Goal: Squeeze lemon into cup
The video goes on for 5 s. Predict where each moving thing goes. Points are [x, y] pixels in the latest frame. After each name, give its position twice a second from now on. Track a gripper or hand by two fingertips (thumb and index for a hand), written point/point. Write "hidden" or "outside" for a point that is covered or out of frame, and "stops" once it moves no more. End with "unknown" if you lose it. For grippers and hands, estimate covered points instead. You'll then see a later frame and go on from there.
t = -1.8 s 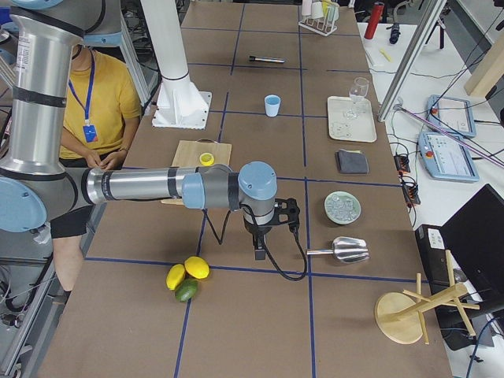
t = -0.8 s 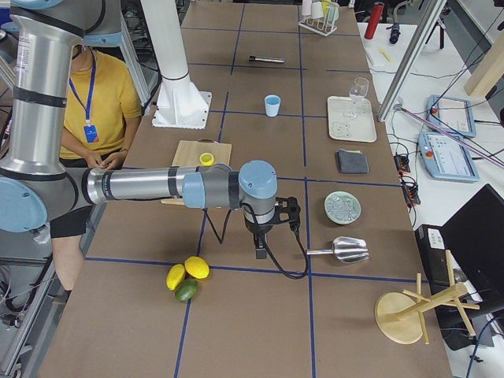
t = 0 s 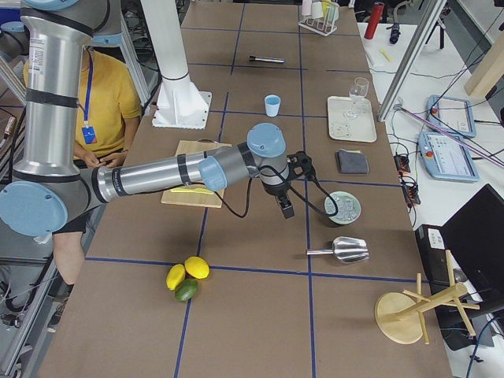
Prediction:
yellow lemon slice: hidden hidden [206, 159] [206, 159] [206, 159] [206, 159] [207, 160] [207, 160] [207, 160] [209, 155] [211, 150]
robot's right gripper: [276, 193]/[287, 217] [265, 153]/[273, 173] [243, 136]/[245, 154] [222, 138]/[222, 154] [212, 149]/[212, 163] [208, 151]/[208, 166] [207, 153]/[207, 166] [207, 154]/[207, 166] [207, 155]/[207, 166] [208, 154]/[208, 164] [210, 146]/[210, 157]

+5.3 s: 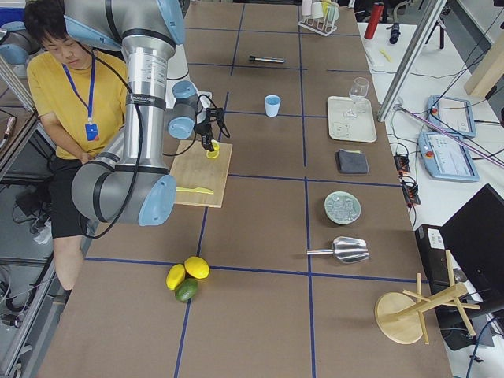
yellow lemon slice: [212, 146] [227, 126] [242, 107] [253, 103] [263, 99] [272, 96] hidden hidden hidden hidden hidden
hand on the left: [94, 160]/[92, 166] [96, 162]/[97, 169] [98, 163]/[102, 171] [98, 163]/[101, 171] [98, 163]/[101, 171] [98, 163]/[101, 171] [98, 163]/[100, 172] [98, 164]/[100, 172] [98, 164]/[100, 172] [98, 164]/[101, 172] outside
robot's left gripper: outside outside outside outside outside outside outside outside outside outside [297, 1]/[289, 7]
robot's right gripper: [212, 142]/[212, 151] [223, 126]/[222, 133] [244, 102]/[243, 108] [271, 89]/[270, 94] [277, 91]/[277, 95] [272, 93]/[272, 98] [271, 89]/[271, 99] [277, 89]/[278, 100] [295, 108]/[302, 122] [304, 157]/[312, 174] [288, 204]/[293, 226]

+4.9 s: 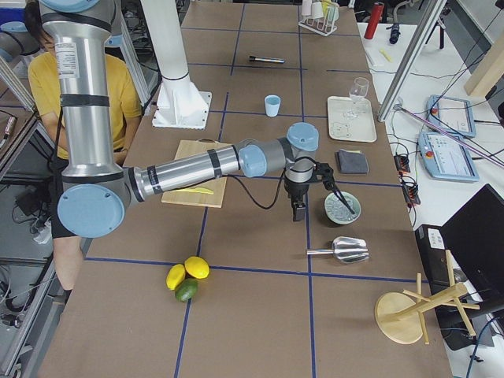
steel muddler with black tip: [267, 59] [267, 59] [267, 59] [267, 59] [267, 59] [267, 59] [267, 59] [272, 59] [284, 59] [295, 58] [300, 55]
hand on the left: outside [97, 164]/[95, 170] [97, 164]/[95, 170] [97, 165]/[95, 171] [97, 165]/[95, 171] [95, 159]/[94, 165] [93, 150]/[92, 155] [91, 145]/[91, 150] outside outside [82, 99]/[80, 105]
hand on the right: [111, 158]/[109, 165] [104, 163]/[101, 170] [103, 164]/[100, 170] [102, 165]/[99, 170] [102, 165]/[99, 170] [100, 158]/[97, 165] [97, 147]/[93, 157] [95, 124]/[90, 133] [93, 87]/[88, 90] [92, 53]/[86, 51] [88, 121]/[83, 126]
robot's left gripper: outside/[290, 0] [289, 21]/[283, 27] [281, 39]/[279, 44] [278, 52]/[277, 57] [279, 57]/[278, 62] [278, 59]/[277, 63] [278, 60]/[277, 63] [278, 61]/[278, 63] [290, 59]/[288, 62] [307, 56]/[304, 59] [312, 49]/[309, 51]
robot's right gripper: [292, 196]/[297, 217] [270, 229]/[275, 254] [266, 232]/[270, 258] stops

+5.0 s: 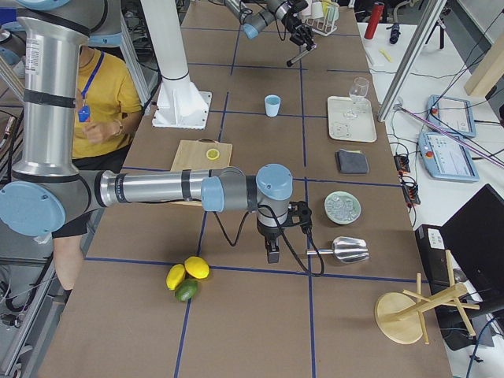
steel muddler with black tip: [301, 55] [295, 61] [289, 67] [282, 76] [278, 84] [276, 89] [283, 85] [290, 80] [294, 77] [292, 74] [284, 61]
hand on the left: [82, 99]/[80, 105] [98, 122]/[97, 128] [114, 146]/[114, 152] [108, 153]/[111, 161] [101, 157]/[103, 166] [95, 162]/[95, 169] stops
hand on the right: [88, 125]/[83, 131] [97, 134]/[91, 141] [106, 143]/[99, 152] [103, 150]/[99, 158] [99, 156]/[98, 163] [97, 160]/[97, 169] stops
robot's left gripper: [312, 49]/[309, 51] [306, 53]/[302, 56] [294, 55]/[289, 57] [285, 65]/[280, 67] [283, 72]/[278, 74] [280, 81]/[275, 82] [281, 76]/[276, 78] [294, 66]/[288, 67] [304, 71]/[300, 73] [305, 75]/[302, 78] [299, 60]/[296, 63]

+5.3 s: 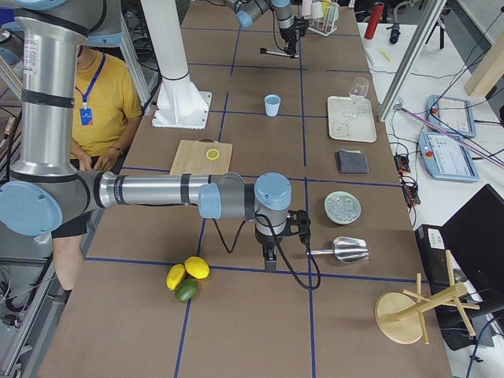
robot's left gripper: [293, 55]/[291, 59] [287, 55]/[286, 58] [285, 56]/[284, 59] [285, 58]/[285, 62] [286, 58]/[286, 62] [300, 34]/[296, 45] outside/[301, 6] outside outside stops

